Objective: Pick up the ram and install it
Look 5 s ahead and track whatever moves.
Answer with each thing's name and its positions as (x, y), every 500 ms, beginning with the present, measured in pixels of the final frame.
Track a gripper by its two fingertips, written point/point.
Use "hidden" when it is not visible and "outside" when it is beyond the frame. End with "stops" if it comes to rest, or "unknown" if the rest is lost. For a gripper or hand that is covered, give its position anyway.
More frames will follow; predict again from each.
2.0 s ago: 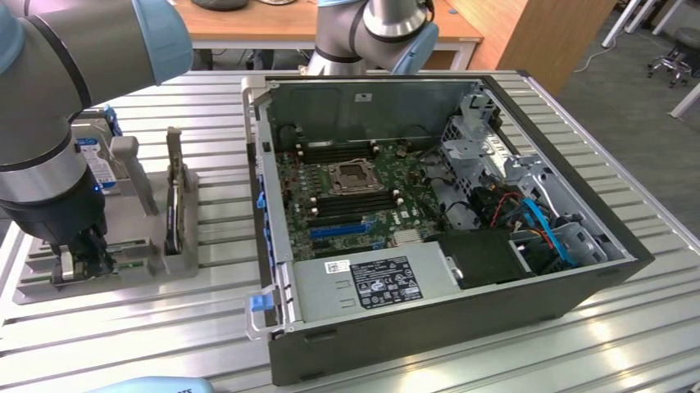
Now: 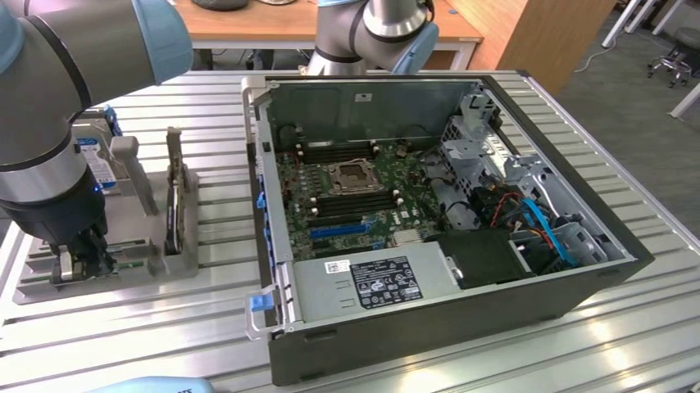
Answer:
green RAM stick: (83, 274) (81, 271) (79, 269) (77, 266) (75, 263) (71, 258) (66, 252) (60, 245) (55, 239) (50, 232) (47, 226)
gripper: (101, 269)/(100, 270) (100, 268)/(100, 270) (98, 266)/(98, 267) (95, 262)/(95, 263) (92, 257)/(92, 259) (88, 252)/(88, 253) (83, 245)/(83, 247) (79, 239)/(78, 240) (74, 232)/(74, 233) (69, 226)/(69, 227) (65, 220)/(65, 221)

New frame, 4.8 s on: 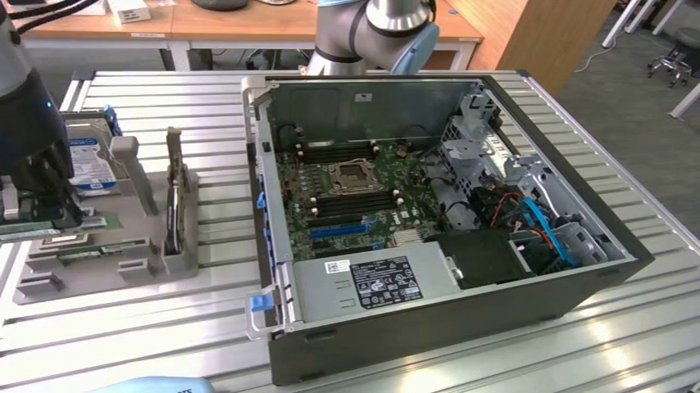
green RAM stick: (48, 228) (44, 223) (40, 216) (35, 209) (31, 202) (26, 196) (21, 188) (15, 181) (10, 174) (6, 167) (3, 161)
gripper: (67, 222)/(66, 223) (62, 216)/(62, 217) (57, 208)/(56, 210) (51, 201)/(51, 202) (46, 194)/(46, 195) (42, 187)/(41, 188) (36, 179)/(36, 181) (31, 172)/(31, 174) (26, 165)/(25, 166) (20, 157)/(20, 159) (16, 151)/(15, 152)

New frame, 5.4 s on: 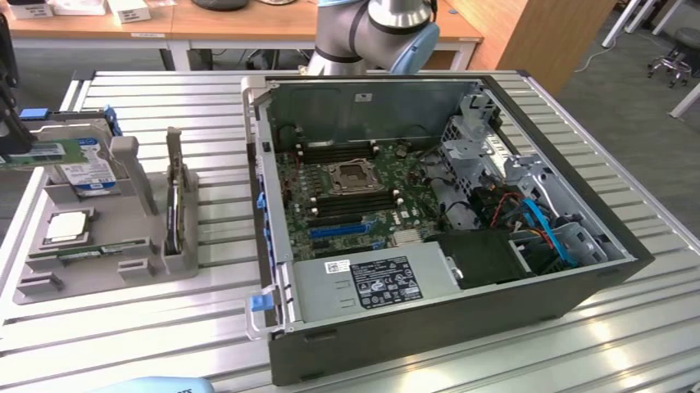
green RAM stick: (1, 156) (0, 156) (0, 155) (0, 153) (0, 153) (1, 153) (5, 152) (11, 151) (21, 150) (31, 150) (42, 149)
gripper: (13, 147)/(12, 148) (12, 145)/(11, 147) (11, 144)/(10, 145) (9, 142)/(9, 143) (9, 142)/(8, 143) (12, 141)/(12, 143) (19, 141)/(18, 143) (27, 141)/(26, 142) (37, 140)/(36, 142) (49, 140)/(48, 141) (61, 139)/(61, 140)

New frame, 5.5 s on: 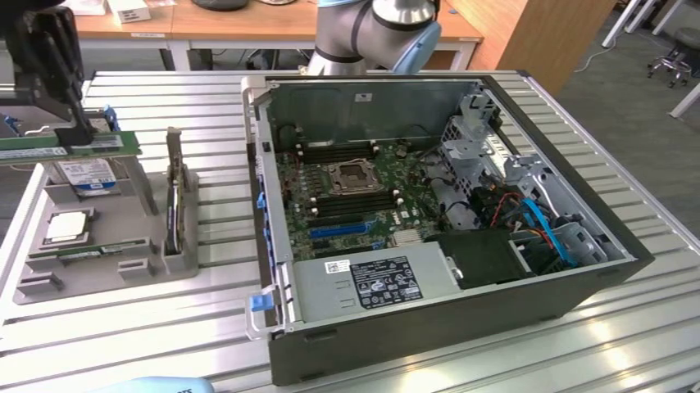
green RAM stick: (52, 148) (65, 148) (78, 147) (91, 146) (104, 145) (118, 144) (132, 144) (145, 143) (158, 142) (170, 141) (183, 141)
gripper: (74, 138)/(74, 140) (88, 138)/(87, 139) (102, 137)/(102, 138) (115, 136)/(115, 138) (129, 136)/(129, 137) (142, 135)/(142, 136) (155, 135)/(155, 136) (168, 134)/(168, 135) (180, 133)/(180, 135) (192, 133)/(192, 134) (205, 132)/(205, 133)

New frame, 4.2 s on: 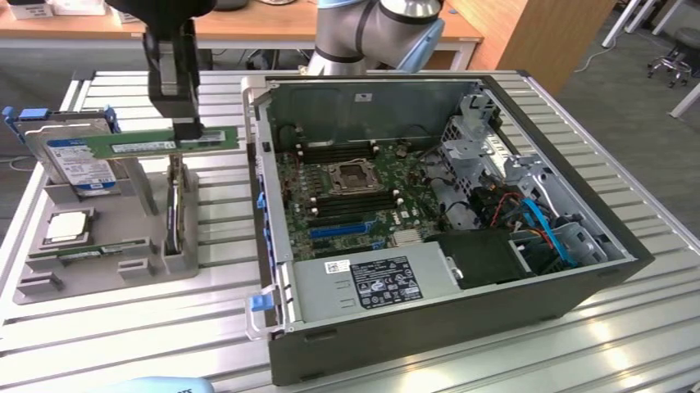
green RAM stick: (163, 142) (175, 141) (188, 140) (201, 140) (214, 139) (227, 139) (240, 138) (253, 137) (267, 137) (280, 136) (292, 136)
gripper: (185, 133)/(185, 134) (197, 133)/(197, 134) (210, 132)/(210, 133) (222, 131)/(222, 133) (234, 131)/(234, 132) (247, 130)/(247, 131) (261, 130)/(261, 131) (274, 129)/(275, 130) (287, 128)/(287, 130) (299, 128)/(300, 129) (312, 127)/(312, 129)

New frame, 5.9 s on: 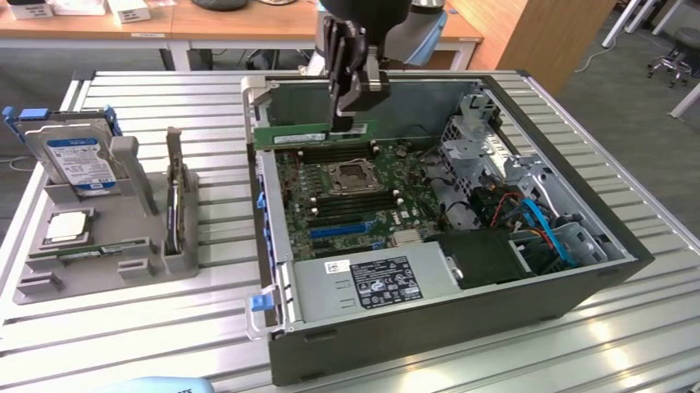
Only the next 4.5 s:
green RAM stick: (315, 135) (327, 135) (340, 134) (352, 133) (365, 133) (377, 133) (388, 132) (393, 132) (397, 132) (401, 132)
gripper: (334, 127)/(335, 128) (347, 126)/(347, 127) (359, 126)/(359, 127) (371, 125)/(372, 126) (384, 125)/(384, 126) (395, 124)/(396, 126) (406, 124)/(406, 125) (415, 124)/(415, 125) stops

